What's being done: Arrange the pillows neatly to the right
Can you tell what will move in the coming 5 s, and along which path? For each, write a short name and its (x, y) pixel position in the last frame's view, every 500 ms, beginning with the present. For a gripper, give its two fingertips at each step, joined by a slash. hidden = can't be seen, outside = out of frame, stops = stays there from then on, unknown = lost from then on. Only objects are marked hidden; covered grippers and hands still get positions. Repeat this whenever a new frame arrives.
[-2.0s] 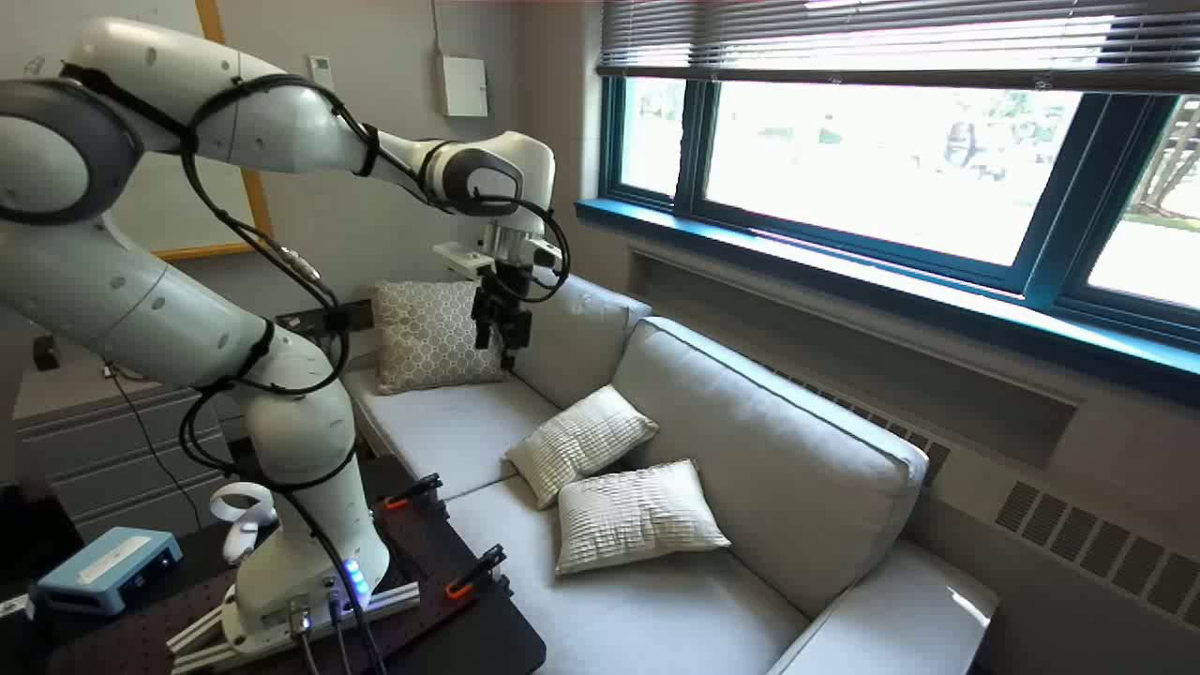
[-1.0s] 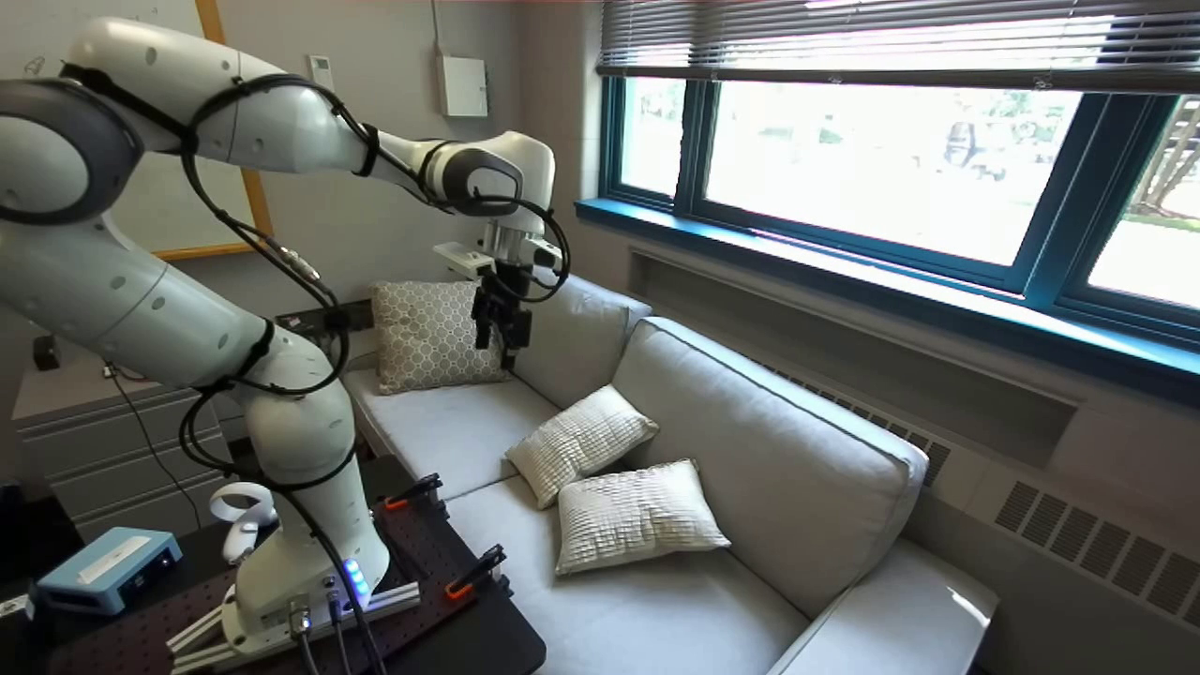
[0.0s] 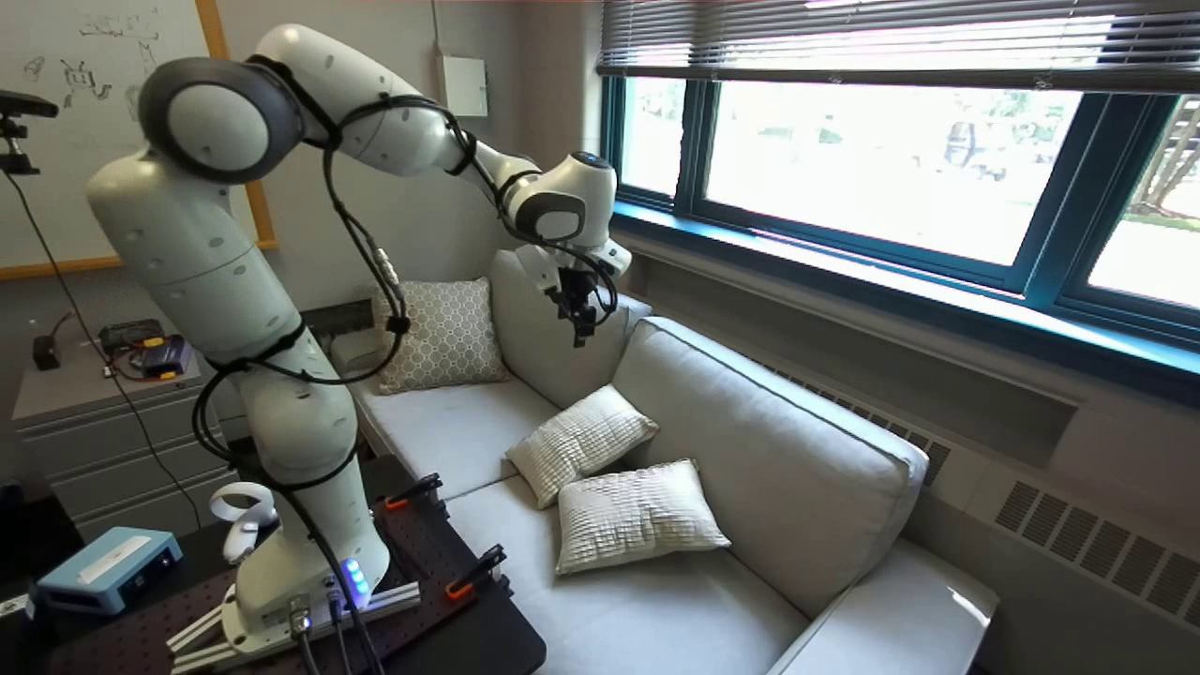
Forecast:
gripper: (578, 347)/(563, 321) (608, 337)/(597, 311) (612, 338)/(601, 312) (629, 373)/(622, 345) (646, 412)/(645, 384) (648, 423)/(650, 397) (652, 424)/(653, 399) (648, 454)/(649, 431) (639, 487)/(643, 466) (625, 503)/(632, 485) (620, 500)/(624, 490)

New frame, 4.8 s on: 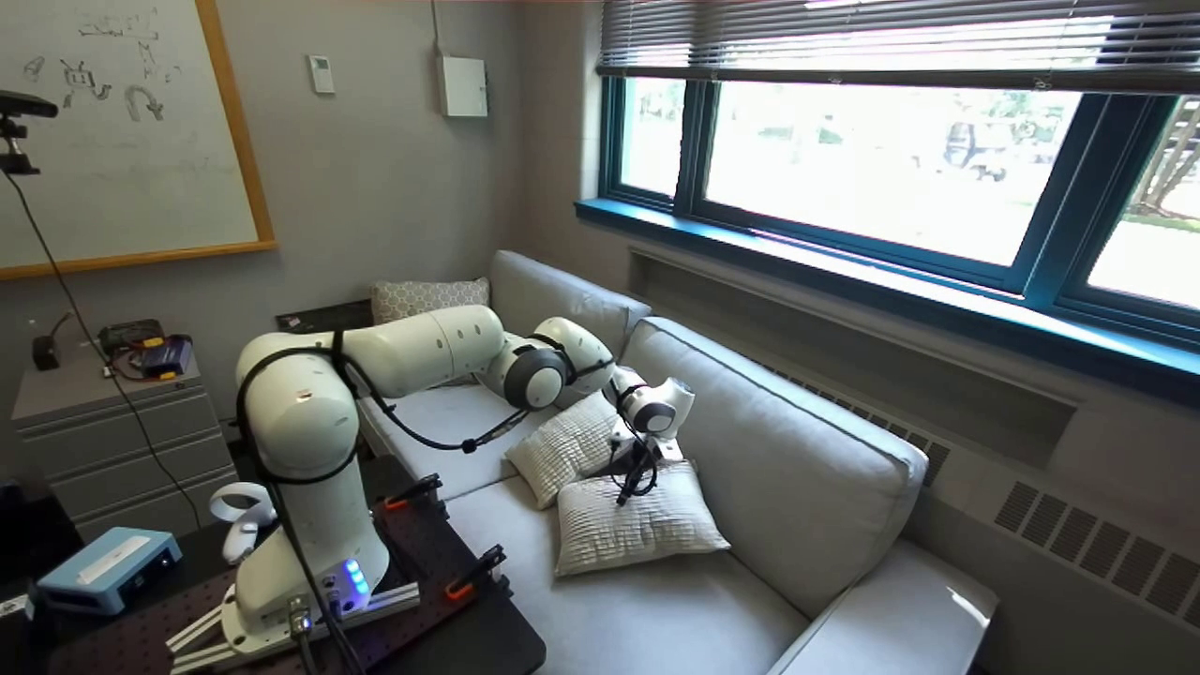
gripper: (621, 502)/(627, 489) (621, 496)/(622, 492) (624, 485)/(625, 485) (636, 449)/(638, 440) (635, 446)/(636, 434) (640, 445)/(645, 427) (635, 470)/(644, 454) (635, 499)/(648, 486) (637, 503)/(647, 495) (649, 501)/(651, 499) (658, 487)/(659, 486)

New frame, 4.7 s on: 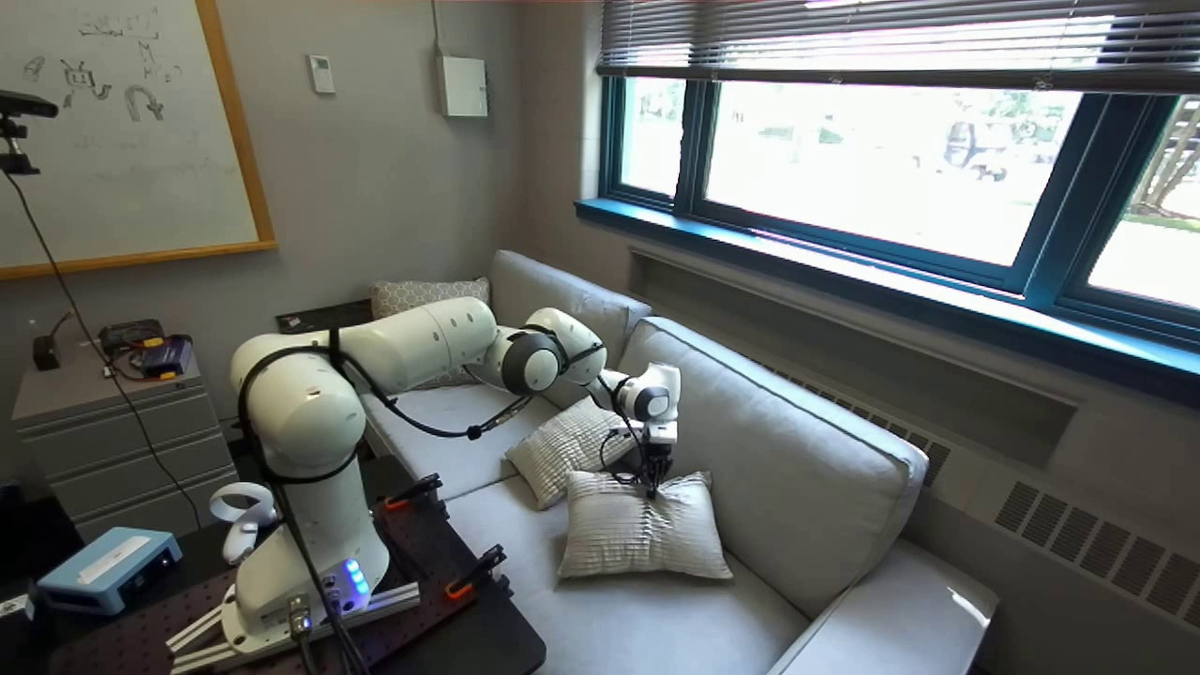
cream ribbed pillow: (643, 529) (643, 518) (643, 508) (646, 492) (654, 465) (649, 454) (630, 476) (609, 510) (603, 515) (593, 510) (581, 503)
gripper: (653, 496)/(654, 495) (661, 484)/(663, 484) (664, 482)/(666, 481) (659, 457)/(661, 456) (650, 431)/(652, 431) (640, 414)/(641, 413) (623, 435)/(625, 435) (602, 479)/(602, 480) (585, 514)/(585, 515) (585, 469)/(585, 470) (573, 464)/(574, 466)

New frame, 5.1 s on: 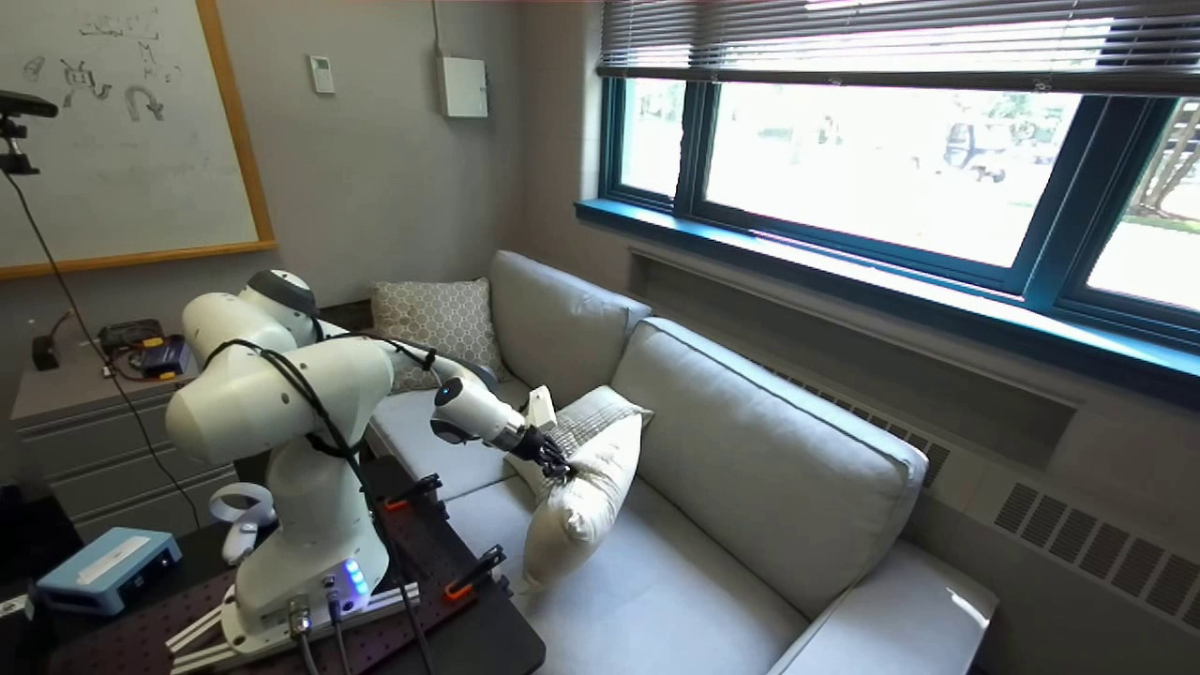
cream ribbed pillow: (579, 502) (602, 512) (625, 521) (679, 547) (761, 581) (854, 613) (855, 589) (837, 578) (793, 600) (756, 619) (750, 622)
gripper: (572, 466)/(573, 468) (571, 458)/(572, 459) (596, 474)/(598, 474) (660, 499)/(662, 500) (743, 540)/(745, 543) (845, 586)/(849, 589) (870, 557)/(873, 560) (826, 531)/(828, 534) (786, 561)/(787, 564) (745, 590)/(747, 593) (740, 597)/(741, 600)

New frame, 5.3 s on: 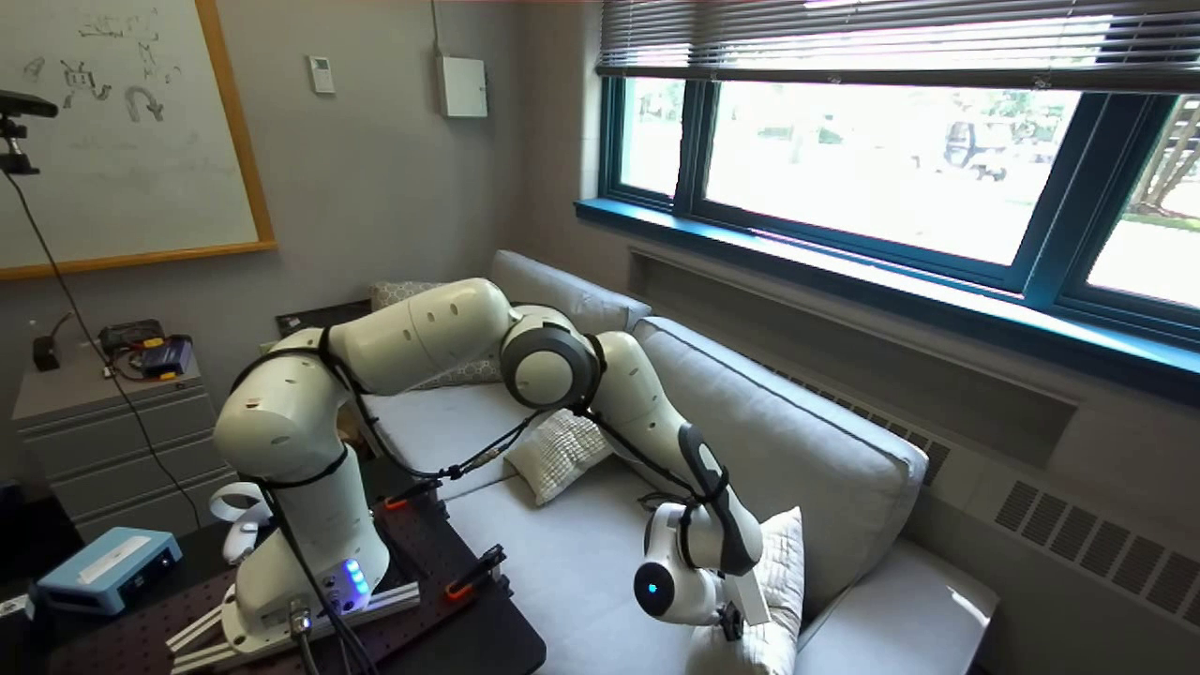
cream ribbed pillow: (746, 624) (757, 619) (734, 650) (732, 622) (733, 616) (733, 624) (737, 634) stops
gripper: (741, 606)/(742, 609) (744, 611)/(744, 615) (725, 614)/(725, 617) (739, 576)/(739, 579) (741, 564)/(742, 567) (737, 585)/(738, 587) (741, 602)/(742, 605) (744, 596)/(747, 604) (748, 585)/(761, 620) (769, 566)/(795, 610) (778, 512)/(814, 544)

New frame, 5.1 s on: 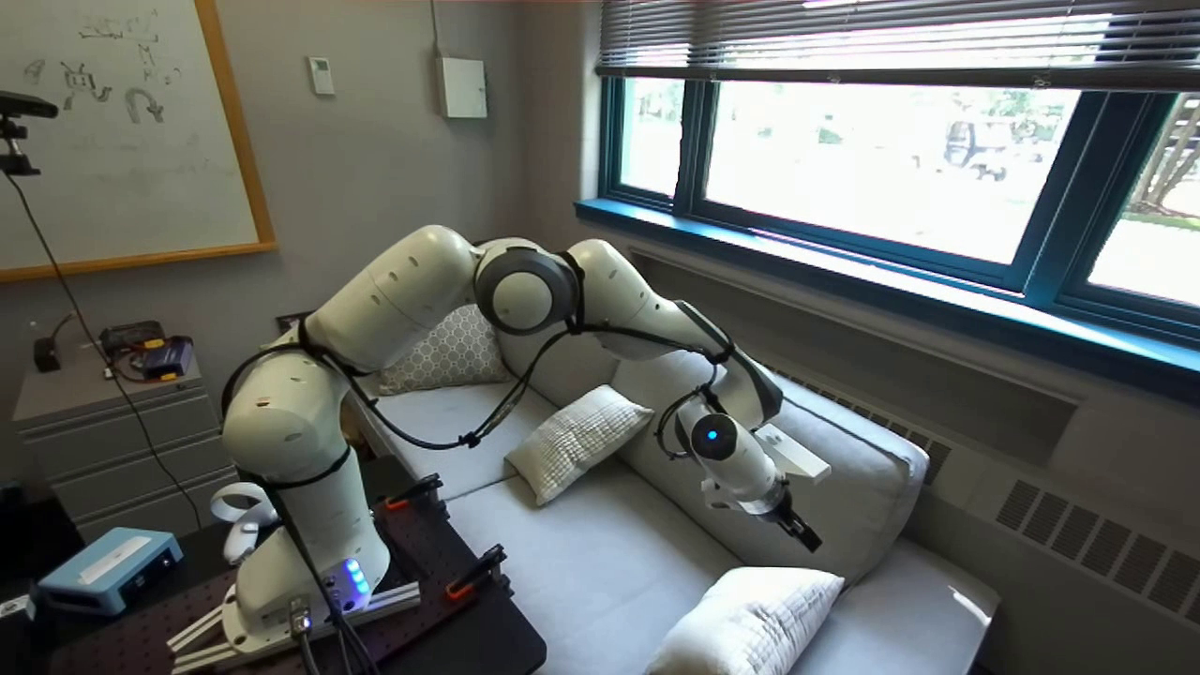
gripper: (777, 516)/(813, 548) (775, 526)/(811, 559) (779, 546)/(815, 581) (763, 502)/(798, 528) (729, 433)/(760, 451) (695, 365)/(723, 380) (666, 376)/(692, 391) (665, 379)/(691, 394) (656, 383)/(680, 400) (640, 388)/(660, 409) (636, 398)/(649, 424)

